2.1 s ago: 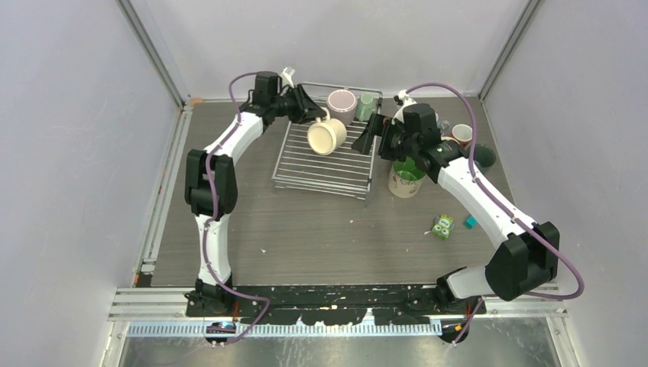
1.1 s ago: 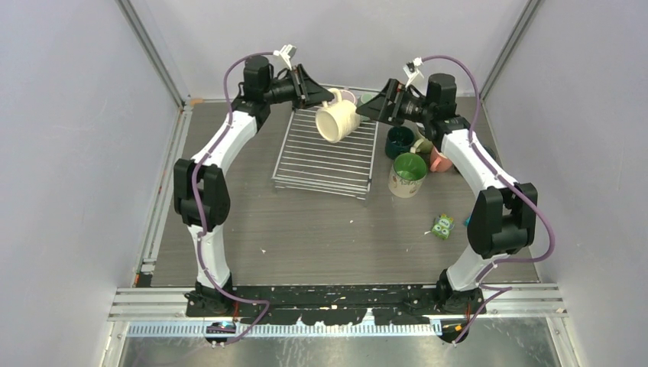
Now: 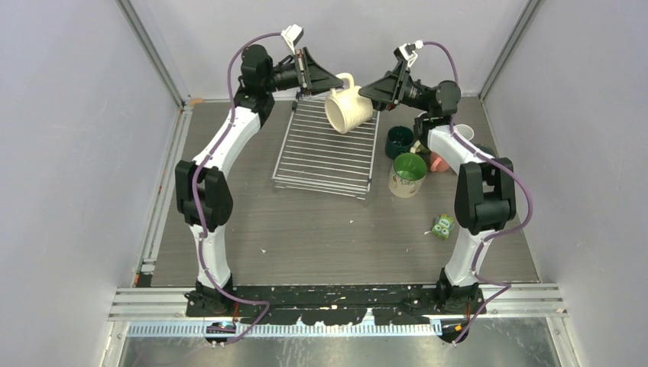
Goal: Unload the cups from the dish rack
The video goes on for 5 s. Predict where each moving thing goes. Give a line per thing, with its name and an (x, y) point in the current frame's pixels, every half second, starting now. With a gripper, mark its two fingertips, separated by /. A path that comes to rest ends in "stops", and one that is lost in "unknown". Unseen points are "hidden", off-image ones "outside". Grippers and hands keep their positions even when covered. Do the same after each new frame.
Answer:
cream mug: (348, 107) (351, 106) (356, 104) (360, 107) (362, 113) (373, 128) (394, 144) (433, 164) (457, 184) (454, 187) (449, 191)
robot's left gripper: (342, 83)/(342, 81) (345, 81)/(345, 79) (350, 77)/(350, 75) (357, 78)/(357, 76) (361, 83)/(361, 81) (357, 89)/(359, 79) (341, 106)/(355, 93) (338, 133)/(359, 126) (334, 166)/(356, 170) (330, 176)/(351, 182) (330, 181)/(350, 188)
robot's right gripper: (359, 92)/(353, 98) (360, 98)/(355, 102) (361, 99)/(358, 101) (360, 105)/(359, 106) (360, 111)/(361, 112) (366, 121)/(368, 123) (384, 135)/(386, 137) (422, 151)/(425, 153) (446, 170)/(449, 172) (445, 171)/(447, 174) (442, 176)/(444, 179)

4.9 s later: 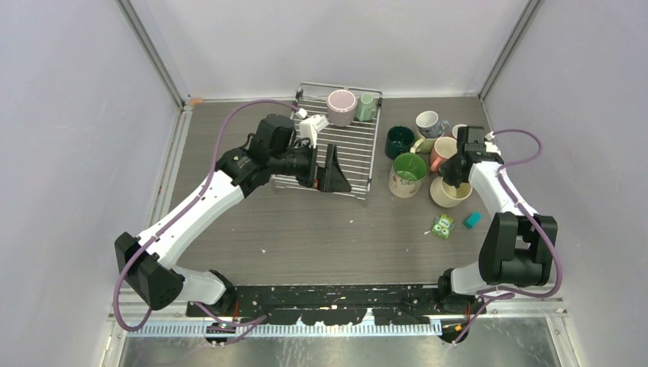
robot's left gripper: (330, 181)/(350, 187) (330, 182)/(351, 188) (330, 183)/(350, 190) (330, 184)/(350, 190) (331, 171)/(354, 177) (351, 134)/(377, 139) (357, 121)/(383, 127) (357, 117)/(381, 121) (356, 114)/(377, 117) (357, 117)/(370, 120) (357, 116)/(369, 118)
robot's right gripper: (442, 175)/(444, 178) (438, 179)/(440, 181) (437, 178)/(439, 182) (435, 176)/(441, 183) (435, 163)/(452, 185) (426, 163)/(447, 186) (429, 164)/(452, 187) (430, 167)/(454, 189) (430, 168)/(454, 190) (427, 172)/(451, 194) (425, 176)/(449, 197)

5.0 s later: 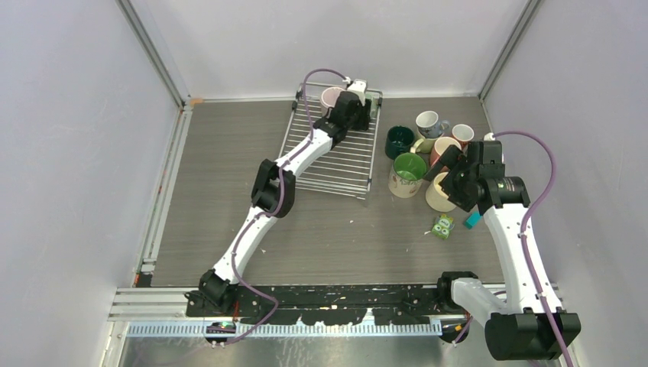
pale green cup: (368, 105) (370, 104) (370, 104) (370, 102) (369, 97) (369, 97) (373, 104) (380, 114) (386, 122) (386, 125) (391, 130)
robot's left gripper: (357, 116)/(368, 118) (358, 115)/(365, 116) (360, 115)/(362, 115) (360, 116)/(362, 116) (361, 105)/(363, 106) (357, 108)/(359, 109) (368, 126)/(370, 126) (370, 139)/(372, 138) (376, 139)/(377, 138) (377, 143)/(378, 141) (376, 149)/(380, 142)
robot's right gripper: (425, 176)/(449, 197) (424, 176)/(448, 196) (423, 176)/(448, 197) (423, 177)/(447, 197) (422, 175)/(445, 195) (421, 161)/(442, 182) (406, 130)/(418, 152) (388, 130)/(396, 148) (388, 121)/(392, 133) (384, 120)/(386, 126) (384, 122)/(384, 123)

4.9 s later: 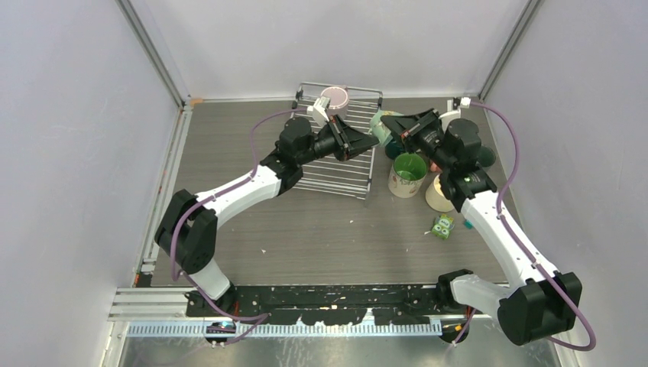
pale green cup: (386, 127) (405, 141) (424, 156) (451, 168) (474, 177) (462, 166) (458, 175) (456, 181) stops
robot's left gripper: (377, 143)/(378, 141) (364, 162)/(376, 149) (332, 181)/(352, 178) (314, 194)/(335, 200) stops
robot's right gripper: (384, 119)/(384, 120) (392, 126)/(392, 127) (418, 141)/(419, 142) (454, 163)/(455, 165) (467, 171)/(468, 172) (449, 160)/(450, 161) (445, 170)/(446, 171) (443, 176)/(444, 177) (441, 177)/(446, 179) (440, 177)/(450, 183) (442, 169)/(458, 179)

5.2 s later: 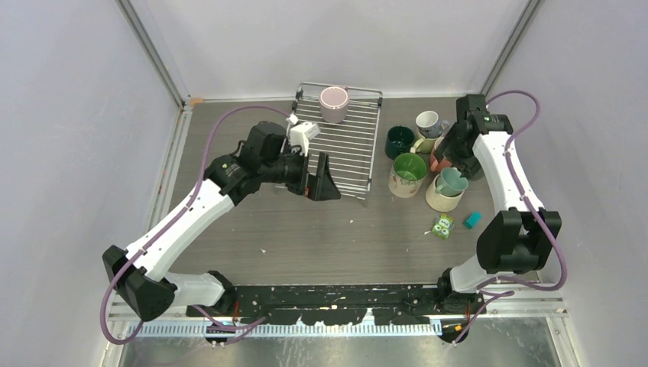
robot's left gripper: (317, 186)/(340, 194) (323, 120)/(353, 126) (319, 93)/(347, 101) (324, 81)/(350, 87) (322, 81)/(347, 85) (325, 86)/(351, 90) (325, 90)/(351, 93) (325, 91)/(350, 93) (323, 86)/(348, 88) (329, 90)/(354, 95) (342, 92)/(368, 101)
robot's right gripper: (440, 162)/(462, 175) (414, 149)/(444, 164) (412, 151)/(442, 167) (411, 156)/(441, 171) (409, 161)/(440, 176) (406, 168)/(436, 182) (405, 169)/(435, 183) (399, 170)/(428, 184) (391, 166)/(418, 181) stops

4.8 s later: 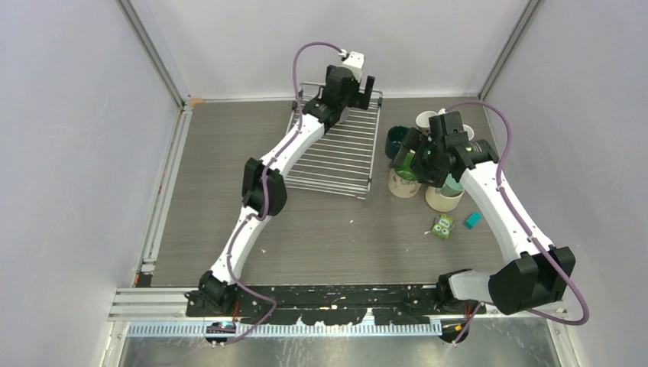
pale pink mug: (336, 104) hidden (336, 104) (337, 105) (337, 109) (337, 122) (337, 129) stops
wire dish rack: (329, 141) (329, 141) (329, 141) (330, 142) (329, 147) (326, 161) (324, 168) stops
robot's left gripper: (340, 87)/(366, 94) (341, 107)/(367, 115) (329, 150)/(358, 157) (320, 173)/(347, 181) (316, 185)/(342, 193) (295, 207)/(322, 218) (308, 165)/(336, 176) (327, 118)/(351, 131) (333, 98)/(356, 113) (339, 104)/(361, 118) (337, 108)/(359, 123)

